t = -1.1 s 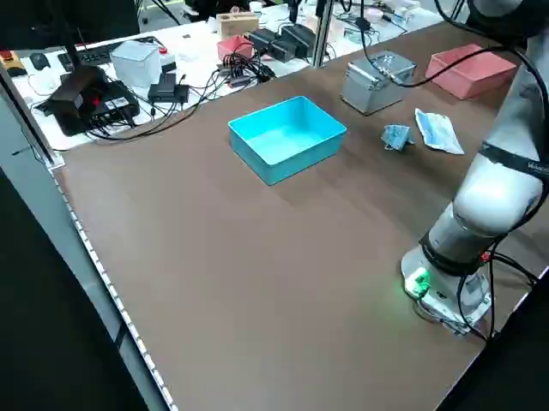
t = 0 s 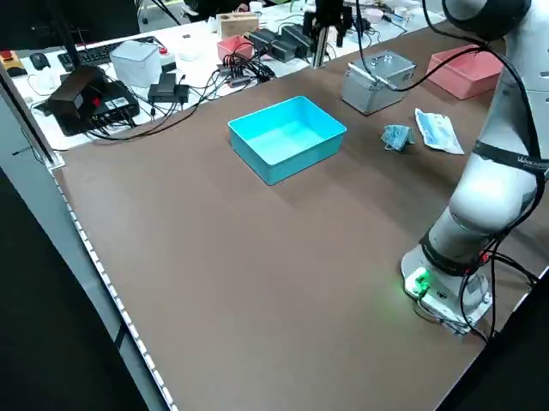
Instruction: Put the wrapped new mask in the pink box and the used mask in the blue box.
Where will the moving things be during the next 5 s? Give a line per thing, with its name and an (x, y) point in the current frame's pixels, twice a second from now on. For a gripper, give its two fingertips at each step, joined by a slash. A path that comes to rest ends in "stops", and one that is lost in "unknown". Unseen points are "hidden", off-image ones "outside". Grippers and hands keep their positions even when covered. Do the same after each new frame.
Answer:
crumpled blue used mask: (397, 137) (397, 137) (397, 137) (397, 137) (398, 136) (390, 133) (352, 123) (314, 113) (289, 118) (282, 144) (285, 146)
left gripper: (313, 44)/(340, 46) (347, 84)/(370, 80) (376, 117)/(395, 110) (396, 137)/(411, 130) (398, 135)/(408, 133) (393, 131)/(398, 133) (355, 121)/(360, 124) (317, 112)/(322, 114) (291, 117)/(297, 118) (284, 141)/(290, 141) (277, 133)/(296, 128)
right gripper: outside outside outside outside outside (437, 89)/(441, 90) (436, 96)/(440, 96) (434, 102)/(438, 102) (433, 108)/(437, 109) (432, 116)/(436, 117) (435, 119)/(438, 120)

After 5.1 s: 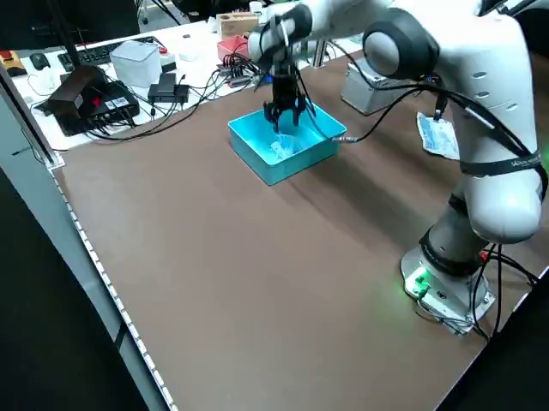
plastic-wrapped new mask: (439, 136) (441, 136) (442, 136) (458, 113) (466, 92) (471, 72) (477, 51) (473, 56) (468, 65) (468, 74) (468, 74)
left gripper: (276, 132)/(297, 126) (287, 84)/(310, 80) (297, 36)/(323, 34) (301, 24)/(328, 21) (305, 23)/(332, 19) (310, 23)/(336, 19) stops
right gripper: (435, 120)/(438, 121) (438, 120)/(441, 121) (441, 121)/(444, 122) (452, 91)/(456, 91) (462, 69)/(466, 69) (470, 49)/(475, 50) (479, 30)/(483, 31) (476, 38)/(482, 40) (471, 42)/(480, 46) (470, 26)/(482, 30) outside

